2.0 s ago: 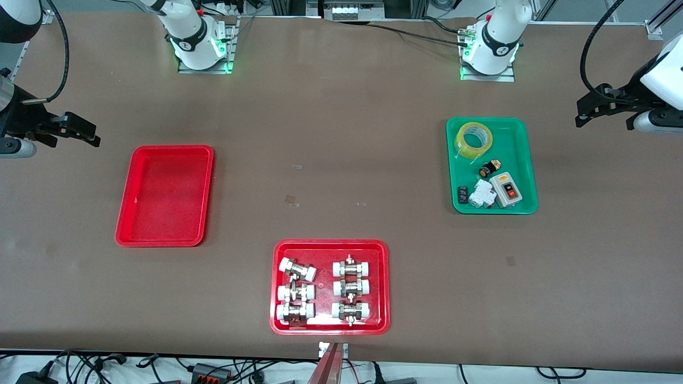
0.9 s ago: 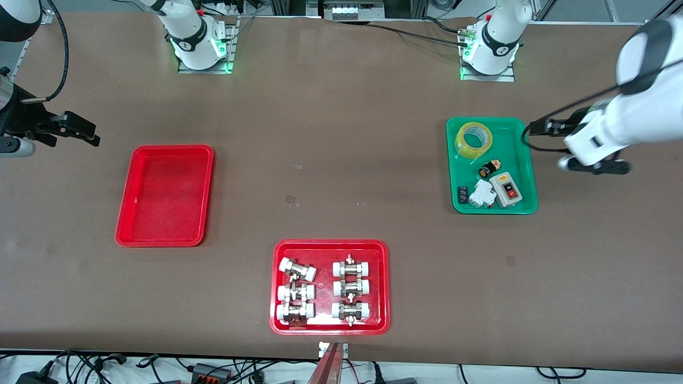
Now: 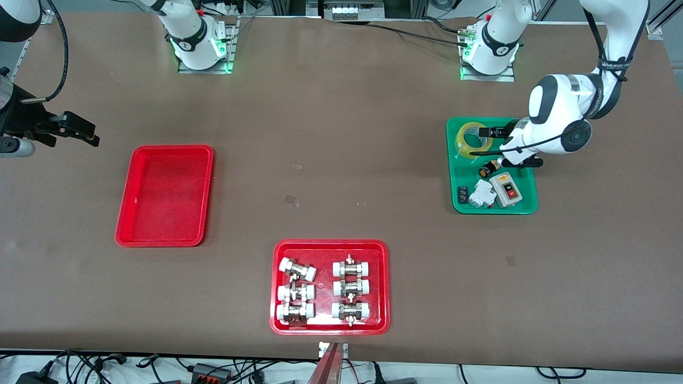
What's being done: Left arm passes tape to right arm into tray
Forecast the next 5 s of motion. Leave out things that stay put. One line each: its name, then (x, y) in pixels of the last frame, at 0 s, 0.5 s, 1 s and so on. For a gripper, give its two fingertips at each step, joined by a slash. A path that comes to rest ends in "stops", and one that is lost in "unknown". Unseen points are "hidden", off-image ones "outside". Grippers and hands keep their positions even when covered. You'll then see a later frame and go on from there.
yellow tape roll: (474, 140) (474, 140) (476, 141) (478, 143) (473, 133) (433, 106) (382, 101) (352, 113) stops
robot's left gripper: (482, 132)/(508, 132) (479, 135)/(502, 135) (485, 135)/(492, 135) (488, 138)/(493, 138) (504, 134)/(511, 135) (451, 105)/(457, 106) (370, 92)/(376, 93) (367, 108)/(373, 109) stops
robot's right gripper: (56, 143)/(96, 143) (55, 143)/(95, 143) (55, 143)/(95, 143) (56, 144)/(96, 144) (66, 145)/(107, 143) (103, 151)/(137, 148) (158, 152)/(187, 144) (234, 135)/(257, 118) (293, 120)/(322, 106) (312, 112)/(342, 99) (319, 113)/(349, 100)

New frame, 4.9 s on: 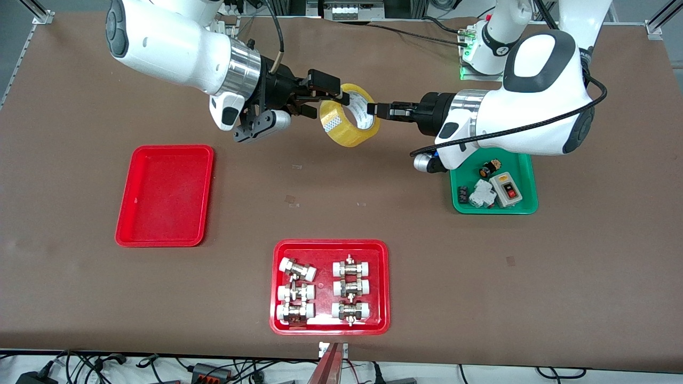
yellow tape roll: (350, 115) (350, 115) (350, 115) (350, 116) (339, 130) (306, 170) (250, 204) (195, 212) (172, 202) (170, 193) (170, 190)
robot's left gripper: (368, 109)/(374, 109) (368, 109)/(374, 109) (368, 109)/(374, 109) (369, 109)/(375, 109) (379, 105)/(396, 105) (442, 101)/(475, 102) (509, 104)/(549, 110) (546, 108)/(587, 117) (575, 113)/(620, 122) (571, 109)/(617, 115) (568, 110)/(615, 114)
robot's right gripper: (317, 114)/(347, 101) (320, 113)/(350, 100) (323, 113)/(350, 102) (330, 112)/(348, 104) (329, 114)/(347, 107) (310, 142)/(326, 138) (235, 200)/(246, 205) (170, 207)/(176, 209) (161, 198)/(164, 197) (159, 188)/(161, 186) (160, 188)/(163, 184)

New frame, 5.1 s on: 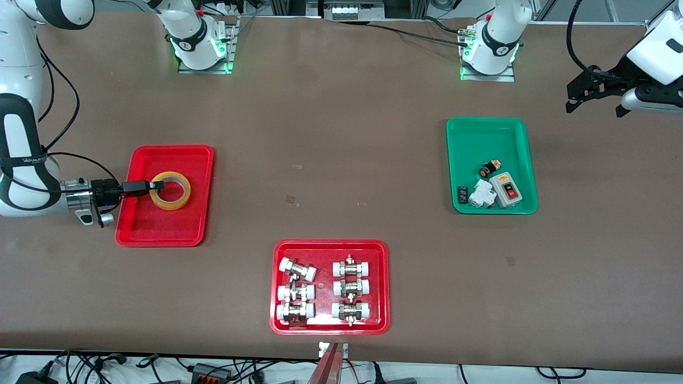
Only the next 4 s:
robot's left gripper: (568, 110)/(614, 114) (574, 111)/(621, 115) (577, 119)/(624, 123) (584, 121)/(631, 124) stops
robot's right gripper: (160, 188)/(164, 184) (151, 192)/(163, 187) (114, 182)/(139, 181) (73, 187)/(111, 186) (46, 186)/(87, 187) (37, 186)/(80, 188) (44, 156)/(85, 157) (48, 143)/(89, 144) (50, 142)/(90, 143)

